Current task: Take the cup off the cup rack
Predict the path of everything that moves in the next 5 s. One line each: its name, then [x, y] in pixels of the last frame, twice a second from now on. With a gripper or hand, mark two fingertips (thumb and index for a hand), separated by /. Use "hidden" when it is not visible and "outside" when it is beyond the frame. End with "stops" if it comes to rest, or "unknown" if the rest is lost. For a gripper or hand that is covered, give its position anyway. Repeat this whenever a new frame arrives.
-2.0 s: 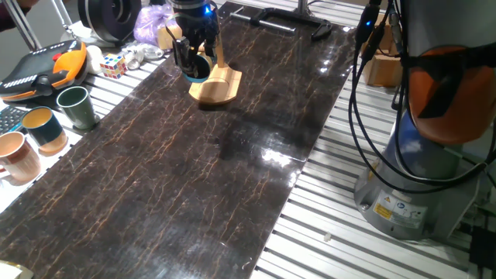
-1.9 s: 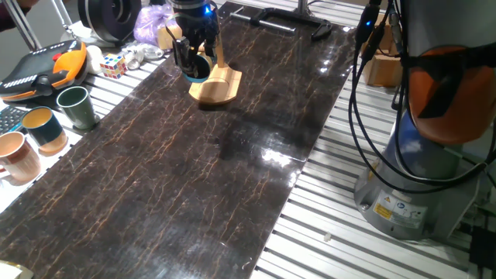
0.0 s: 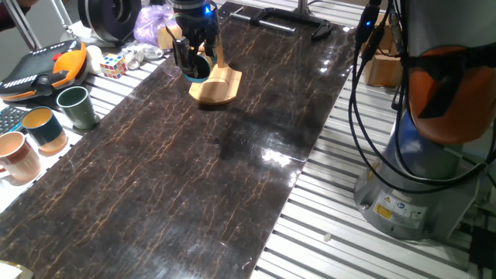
gripper: [192, 76]/[210, 56] [192, 76]/[210, 56] [192, 76]/[210, 56] [194, 75]/[209, 61] [199, 72]/[205, 67] [201, 69]/[201, 69] [199, 67]/[199, 67] [199, 65]/[199, 65] [201, 61]/[201, 61] [199, 62]/[199, 62] [197, 64]/[197, 64]

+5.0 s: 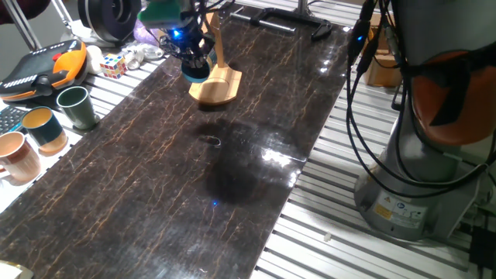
gripper: [197, 64]/[197, 64] [195, 66]/[195, 66] [195, 67]/[195, 67] [194, 68]/[194, 68] [192, 69]/[192, 70] [189, 73]/[189, 73] [188, 74]/[188, 74] [188, 74]/[188, 74] [185, 72]/[185, 73] [181, 74]/[182, 74] [176, 73]/[185, 74]

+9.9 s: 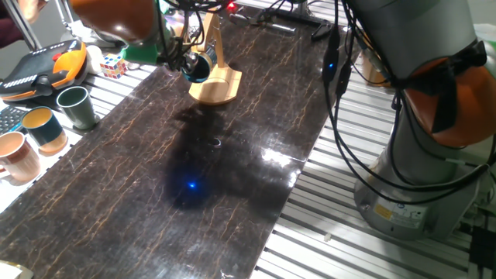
gripper: [179, 68]/[187, 69] [180, 68]/[187, 70] [181, 68]/[188, 69] [182, 67]/[189, 69] [185, 68]/[187, 68] [185, 68]/[186, 68] [183, 65]/[184, 65] [181, 64]/[181, 64] [179, 64]/[180, 64] stops

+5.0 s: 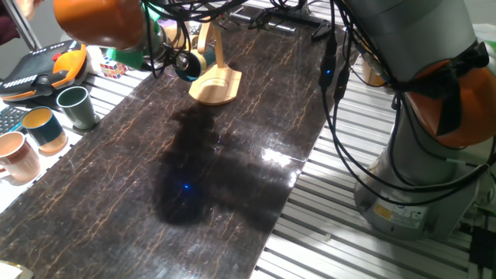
dark teal mug with yellow band: [195, 64] [195, 63] [194, 61] [192, 62] [190, 62] [187, 66] [181, 76] [174, 90] [170, 102] [169, 112] [167, 120]
human hand: [36, 5]/[28, 17] [35, 5]/[27, 17] [35, 4]/[27, 16] [35, 4]/[26, 16] [35, 4]/[26, 16] [35, 4]/[25, 16] [36, 5]/[23, 17] [38, 9]/[23, 21] [39, 13]/[26, 19] [39, 16]/[28, 15] [40, 19]/[30, 11]
gripper: [176, 62]/[176, 63] [176, 61]/[177, 62] [174, 60]/[175, 60] [173, 61]/[174, 61] [172, 62]/[172, 62] [169, 65]/[170, 65] [162, 76]/[162, 76] [156, 91]/[157, 91] [150, 100]/[151, 101] [149, 109]/[150, 110] [149, 114]/[150, 115]

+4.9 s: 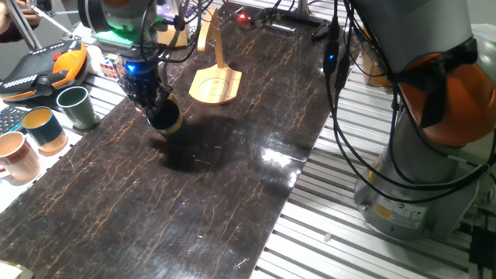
dark teal mug with yellow band: [167, 119] [168, 124] [168, 128] [168, 131] [168, 134] stops
human hand: [40, 19]/[30, 11] [40, 20]/[30, 12] [40, 22]/[30, 13] [41, 23]/[31, 13] [41, 24]/[31, 14] [41, 24]/[31, 15] [40, 21]/[30, 12] [39, 14]/[29, 7] [39, 4]/[29, 2] outside outside
gripper: [149, 114]/[150, 114] [149, 116]/[150, 116] [149, 119]/[150, 119] [150, 121]/[150, 122] [150, 122]/[150, 123] [148, 122]/[152, 124] [146, 118]/[154, 122] [146, 104]/[156, 107] [157, 86]/[164, 88] [172, 76]/[173, 76] [181, 75]/[182, 75]

